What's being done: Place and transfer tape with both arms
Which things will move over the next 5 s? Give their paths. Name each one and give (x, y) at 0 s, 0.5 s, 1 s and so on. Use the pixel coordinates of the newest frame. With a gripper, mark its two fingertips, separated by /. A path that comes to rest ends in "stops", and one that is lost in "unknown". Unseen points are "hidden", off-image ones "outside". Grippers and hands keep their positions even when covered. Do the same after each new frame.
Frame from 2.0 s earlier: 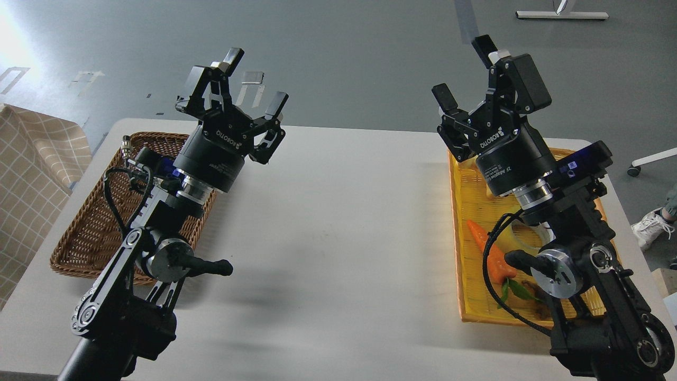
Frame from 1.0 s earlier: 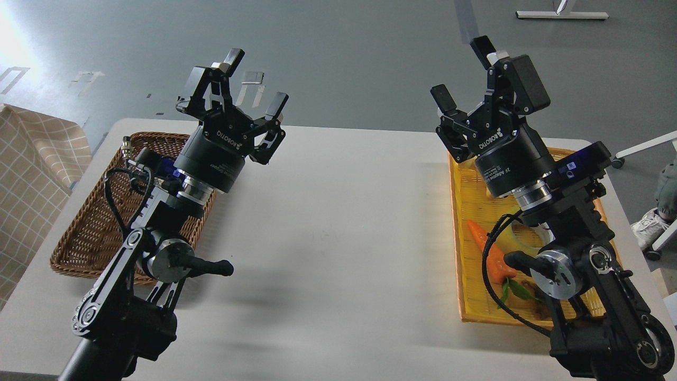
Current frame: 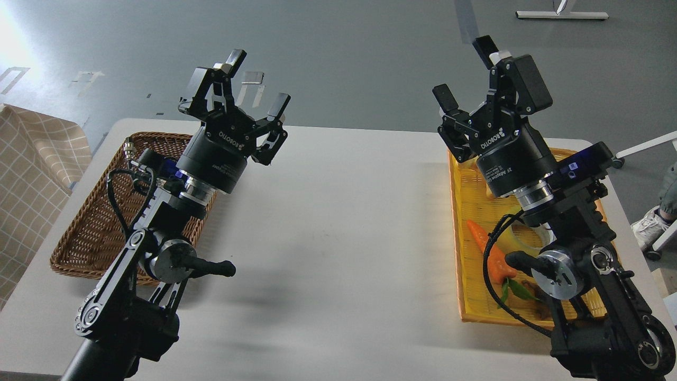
robot's left gripper: (240, 53)/(282, 92) (239, 53)/(281, 92) (239, 53)/(280, 93) (241, 54)/(282, 94) (241, 49)/(284, 89) (250, 48)/(293, 88) (252, 52)/(294, 92) (248, 52)/(289, 92) (235, 53)/(277, 93) (222, 41)/(265, 82) (217, 30)/(261, 72)
robot's right gripper: (480, 39)/(440, 83) (480, 38)/(440, 83) (479, 39)/(439, 83) (478, 39)/(438, 84) (477, 39)/(437, 84) (477, 32)/(434, 78) (473, 38)/(433, 84) (471, 30)/(433, 77) (450, 40)/(437, 84) outside/(523, 19) outside

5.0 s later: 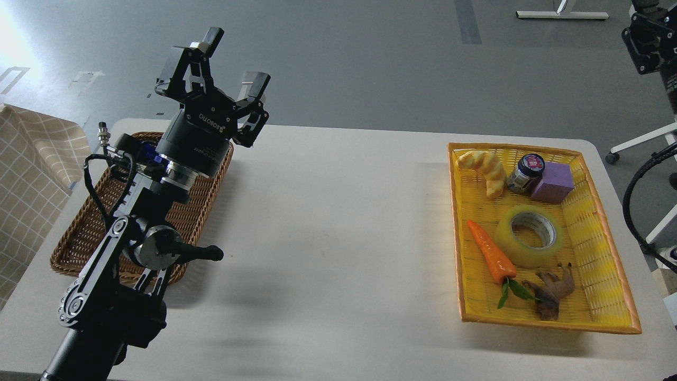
robot's left gripper: (217, 30)/(261, 72) (218, 31)/(262, 72) (232, 36)/(276, 76) (232, 38)/(275, 78) stops
robot's right gripper: outside (600, 78)/(624, 105) (596, 145)/(643, 156) (567, 187)/(608, 203) (568, 208)/(607, 228) (570, 196)/(609, 215) (550, 193)/(592, 201) (541, 212)/(582, 219) (535, 216)/(576, 220) (523, 224)/(563, 227) (531, 228)/(569, 229)

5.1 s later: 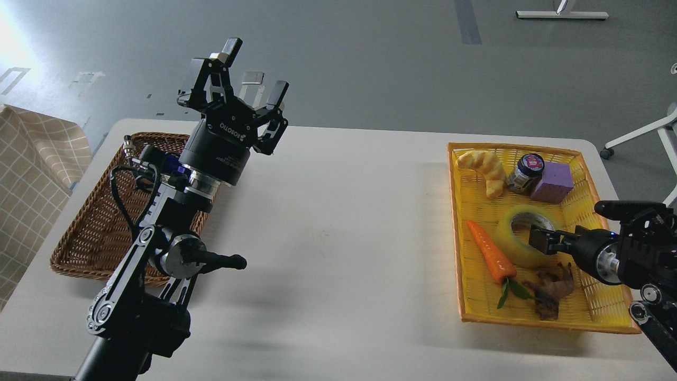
yellow tape roll: (529, 235) (529, 235) (529, 235) (526, 238) (535, 226) (551, 188) (495, 128) (404, 117) (350, 179) (333, 208) (335, 217)
robot's right gripper: (533, 229)/(569, 230) (537, 226)/(566, 228) (538, 227)/(559, 229) (535, 232)/(544, 234) (547, 227)/(554, 228) (566, 190)/(572, 191) (544, 110)/(546, 110) (407, 115)/(409, 115) (362, 172)/(364, 172) (346, 202)/(348, 202) (349, 208)/(350, 208)

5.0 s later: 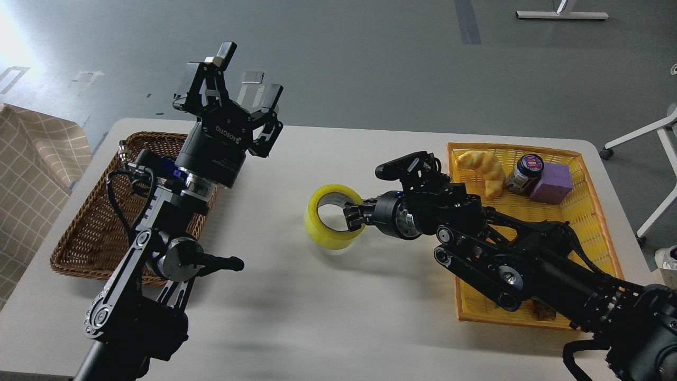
yellow tape roll: (335, 217) (336, 224) (347, 221) (358, 214) stops
robot's left gripper: (230, 45)/(274, 83) (228, 45)/(273, 84) (228, 45)/(273, 83) (228, 46)/(272, 84) (233, 50)/(276, 88) (237, 34)/(277, 75) (274, 28)/(290, 69) (329, 88)/(302, 101) (371, 146)/(334, 140) (362, 161)/(326, 153) (405, 185)/(368, 170)
robot's right gripper: (349, 209)/(350, 208) (343, 219)/(357, 213) (354, 214)/(381, 206) (354, 124)/(392, 126) (373, 13)/(393, 51) outside/(451, 49) (490, 5)/(450, 61) outside/(450, 51) outside/(452, 44) outside/(449, 48) outside/(447, 42)

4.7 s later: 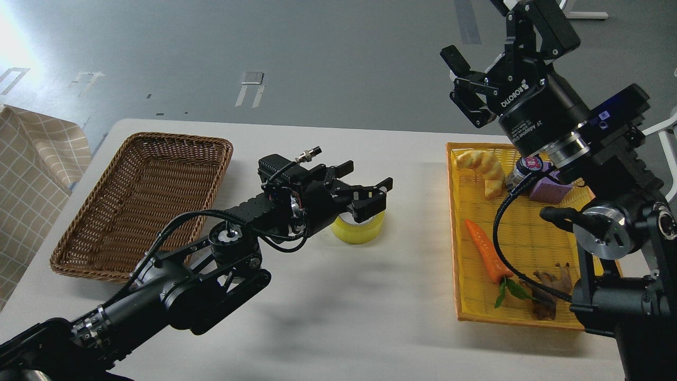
robot's left gripper: (389, 182)/(353, 166) (394, 186)/(358, 173) (367, 182)/(332, 169) (357, 190)/(322, 175) (362, 192)/(329, 174) (365, 205)/(332, 186) (354, 206)/(329, 190) (359, 204)/(334, 188) (358, 207)/(343, 192) (351, 210)/(343, 202) (348, 207)/(348, 207)
robot's right gripper: outside/(448, 44) outside/(451, 39) outside/(449, 41) outside/(448, 41) outside/(447, 41) outside/(448, 41) outside/(452, 42) outside/(452, 48) outside/(453, 48) outside/(465, 42) outside/(471, 41)

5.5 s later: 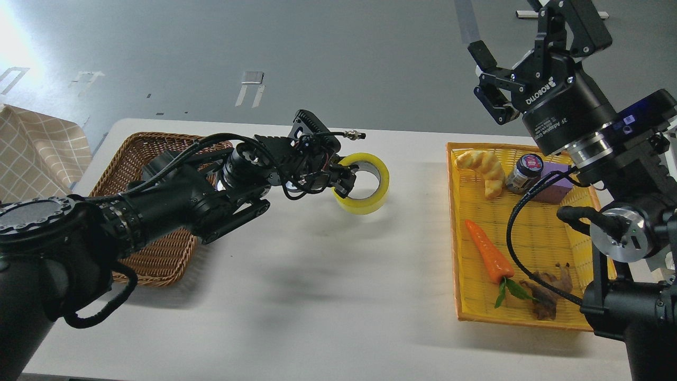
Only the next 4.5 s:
yellow tape roll: (360, 183) (315, 134) (196, 95) (130, 161) (132, 183) (139, 197) (142, 199) stops
robot's left gripper: (352, 166)/(352, 166) (303, 118)/(303, 118) (176, 78)/(176, 78) (108, 152)/(108, 152) (109, 179)/(109, 179) (129, 187)/(127, 186) (138, 193)/(115, 185) (146, 177)/(109, 170) (188, 44)/(169, 68) outside/(286, 21)
robot's right gripper: outside/(476, 39) outside/(473, 41) outside/(469, 43) outside/(467, 48) outside/(467, 48) outside/(469, 48) outside/(469, 49) outside/(469, 56) stops

